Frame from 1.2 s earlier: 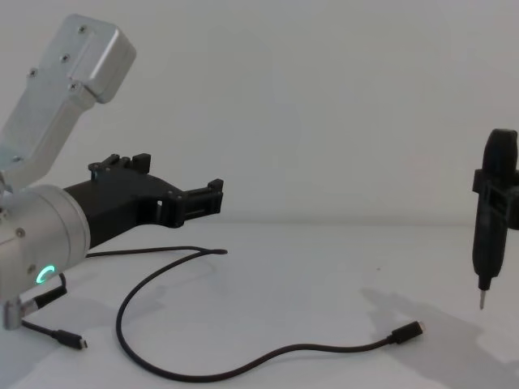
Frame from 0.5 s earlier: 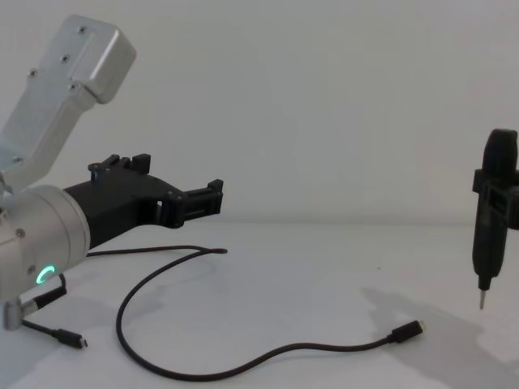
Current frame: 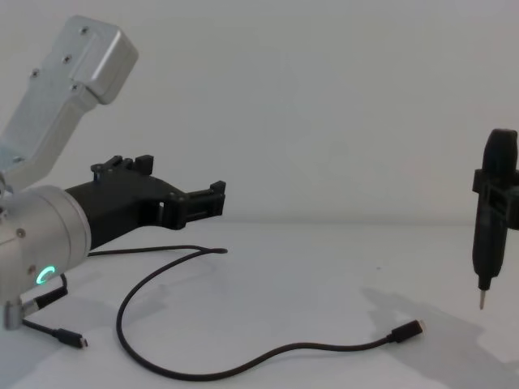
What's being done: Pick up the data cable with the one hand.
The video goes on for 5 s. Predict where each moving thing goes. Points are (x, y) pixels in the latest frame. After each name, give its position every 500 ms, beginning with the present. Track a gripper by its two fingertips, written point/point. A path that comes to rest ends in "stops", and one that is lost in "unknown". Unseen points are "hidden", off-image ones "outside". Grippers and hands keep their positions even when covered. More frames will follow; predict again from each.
left gripper: (220, 190)/(147, 164) (242, 215)/(178, 182) (264, 241)/(210, 199) (282, 276)/(236, 230) (300, 310)/(261, 259) (319, 336)/(281, 282) (327, 350)/(288, 294) (326, 355)/(289, 302) (321, 350)/(292, 309) (311, 338)/(298, 320) (305, 332)/(300, 324)

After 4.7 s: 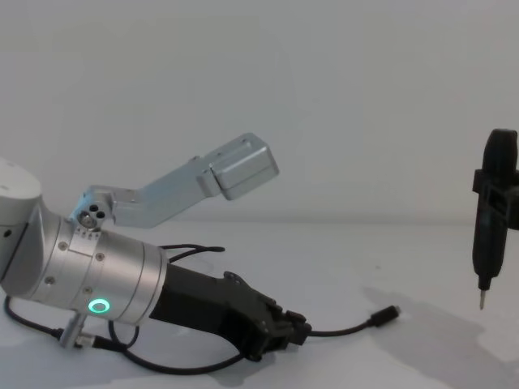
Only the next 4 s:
black data cable: (170, 311) (170, 310) (181, 292) (190, 276) (195, 268) stops
black test pen: (493, 211) (493, 210) (488, 169) (487, 120) (491, 81) (489, 77) (485, 82) (481, 86) (480, 89)
left gripper: (306, 333)/(299, 323) (304, 331)/(300, 325) (328, 289)/(324, 282) (349, 257)/(344, 249) (357, 243)/(352, 235) (360, 240)/(355, 232) stops
right gripper: (482, 183)/(498, 177) (482, 182)/(498, 177) (477, 141)/(495, 137) (477, 91)/(496, 89) (482, 49)/(500, 48) (479, 44)/(498, 43) (474, 47)/(494, 46) (470, 51)/(490, 50) (468, 53)/(488, 52)

